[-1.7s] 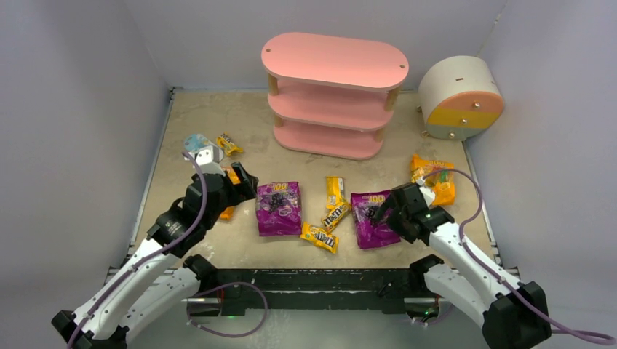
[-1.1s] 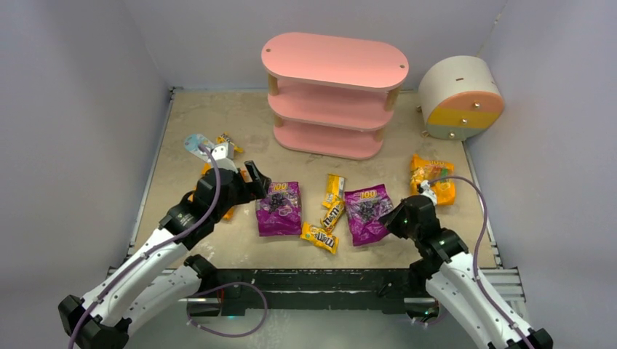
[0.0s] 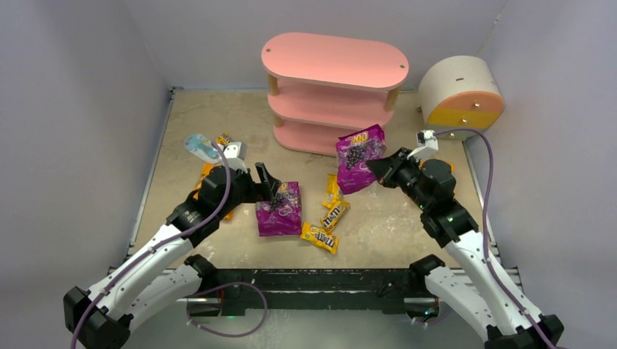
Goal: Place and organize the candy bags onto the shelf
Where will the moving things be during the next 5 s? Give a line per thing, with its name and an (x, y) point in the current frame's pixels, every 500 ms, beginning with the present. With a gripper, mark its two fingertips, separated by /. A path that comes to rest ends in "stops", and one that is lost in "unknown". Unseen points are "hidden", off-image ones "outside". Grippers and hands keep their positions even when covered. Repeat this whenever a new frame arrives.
purple candy bag: (361, 159) (346, 164) (345, 165) (353, 154) (352, 150) (351, 142) (352, 139) stops
robot's left gripper: (255, 182)/(279, 182) (255, 183)/(279, 183) (254, 184)/(278, 184) (253, 184)/(277, 184) (254, 185)/(278, 185) (255, 185)/(279, 186) (254, 186)/(279, 187) (244, 194)/(269, 191) (247, 203)/(271, 198) stops
robot's right gripper: (368, 160)/(368, 160) (353, 165)/(353, 165) (350, 163)/(350, 163) (360, 151)/(360, 151) (359, 153)/(360, 153) (359, 143)/(359, 143) (361, 135)/(362, 135) (370, 136)/(377, 141) (375, 154)/(394, 168) (295, 216)/(317, 209) (287, 219)/(296, 216)

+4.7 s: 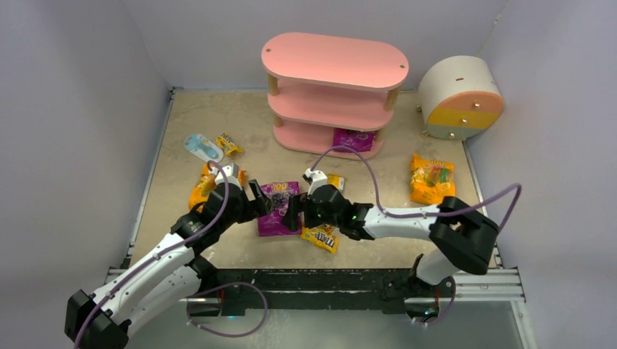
purple candy bag: (279, 208) (281, 205) (288, 185) (291, 163) (295, 141) (301, 141) (307, 142) (308, 141) (308, 138) (309, 133) (309, 132)
robot's left gripper: (249, 208)/(271, 202) (246, 208)/(269, 202) (240, 206)/(264, 200) (240, 205)/(264, 200) (238, 205)/(262, 199) (238, 205)/(262, 199) (240, 205)/(263, 200) (236, 202)/(261, 196) (234, 203)/(259, 197) (234, 204)/(258, 197) (226, 202)/(252, 192)
robot's right gripper: (282, 220)/(304, 213) (290, 213)/(290, 212) (307, 174)/(307, 174) (289, 160)/(290, 160) (301, 142)/(301, 142) (315, 149)/(318, 148) (311, 152)/(331, 147) (301, 174)/(317, 160) (298, 157)/(305, 152) (308, 136)/(315, 132) (303, 143)/(316, 133)

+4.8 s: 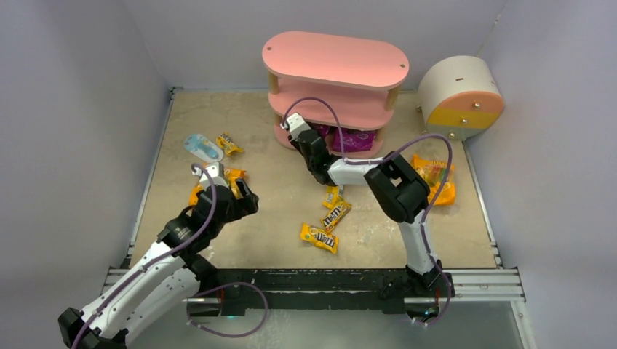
orange candy bag: (218, 191) (218, 191) (218, 191) (218, 191) (222, 184) (246, 156) (274, 122) (288, 108) (294, 103) (299, 98) (300, 97)
robot's left gripper: (231, 204)/(256, 197) (206, 197)/(229, 177) (197, 214)/(213, 190) (211, 215)/(221, 194) (219, 195)/(220, 193) (226, 168)/(227, 166) (269, 122)/(270, 121) (289, 100)/(291, 99) (301, 99)/(303, 98) (299, 96)/(301, 95) (295, 101)/(299, 99)
robot's right gripper: (306, 138)/(314, 132) (290, 164)/(312, 146) (312, 176)/(336, 160) (317, 175)/(341, 158) (321, 176)/(345, 160) (354, 162)/(380, 157) (363, 161)/(390, 159) (371, 159)/(399, 159) stops

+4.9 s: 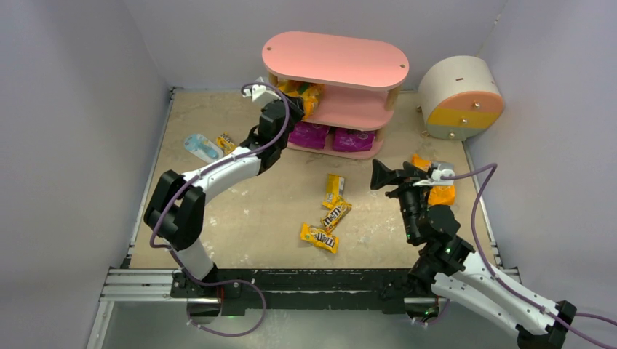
orange candy bag: (433, 180) (433, 180) (433, 180) (433, 180) (433, 180) (427, 179) (413, 174) (397, 151) (374, 137) (371, 112) (360, 102)
robot's left gripper: (296, 100)/(299, 98) (290, 106)/(301, 99) (286, 111)/(303, 101) (265, 139)/(287, 128) (261, 175)/(284, 167) (264, 172)/(287, 167) (264, 170)/(287, 165) (264, 173)/(286, 171) (262, 172)/(285, 171) (255, 177)/(278, 176) (253, 179)/(277, 177)
robot's right gripper: (374, 159)/(403, 161) (368, 161)/(398, 162) (359, 162)/(389, 162) (388, 154)/(415, 165) (449, 169)/(465, 191) (429, 171)/(441, 185) (422, 173)/(422, 173) (407, 152)/(408, 152) (386, 135)/(386, 135) (380, 106)/(380, 106) (372, 93)/(372, 93)

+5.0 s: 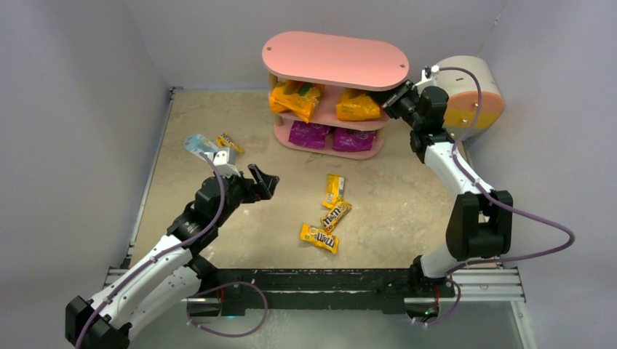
robot's left gripper: (253, 179)/(277, 177) (254, 181)/(278, 179) (255, 183)/(279, 180) (261, 158)/(287, 154) (277, 122)/(292, 119) (291, 106)/(303, 104) (298, 105)/(308, 104) (279, 106)/(303, 104) (269, 172)/(291, 175) (305, 212)/(319, 215) (322, 216)/(329, 218)
robot's right gripper: (372, 93)/(372, 93) (377, 91)/(378, 92) (377, 97)/(386, 105) (375, 100)/(389, 108) (376, 128)/(394, 137) (389, 143)/(409, 151) (391, 145)/(412, 154) (391, 147)/(412, 157) (358, 176)/(375, 179) (356, 182)/(371, 187) (356, 183)/(373, 188)

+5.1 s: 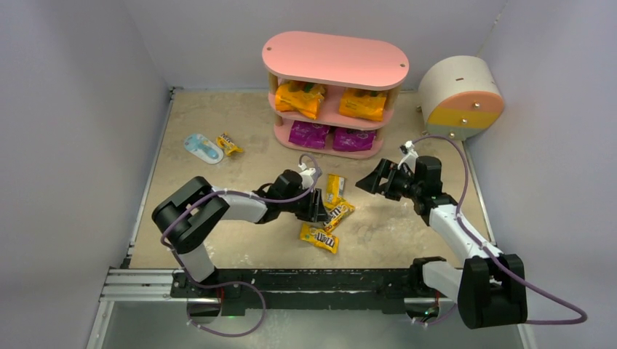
yellow M&M's packet: (337, 215) (334, 204) (331, 191) (328, 89) (305, 47) (295, 47) (291, 49) stops
robot's left gripper: (324, 217)/(330, 219) (328, 219)/(329, 219) (322, 198)/(323, 198) (319, 101)/(320, 102) (299, 54)/(300, 55) (286, 53)/(287, 53) (282, 56)/(288, 56) (268, 54)/(281, 53) (261, 53)/(286, 54) (241, 114)/(266, 114) (237, 186)/(260, 180)
robot's right gripper: (357, 183)/(373, 188) (358, 184)/(375, 190) (361, 181)/(379, 186) (363, 180)/(382, 184) (368, 178)/(388, 183) (368, 180)/(389, 185) (369, 180)/(389, 185) (369, 180)/(389, 186) (368, 181)/(389, 187) (351, 192)/(372, 192) (322, 198)/(344, 190)

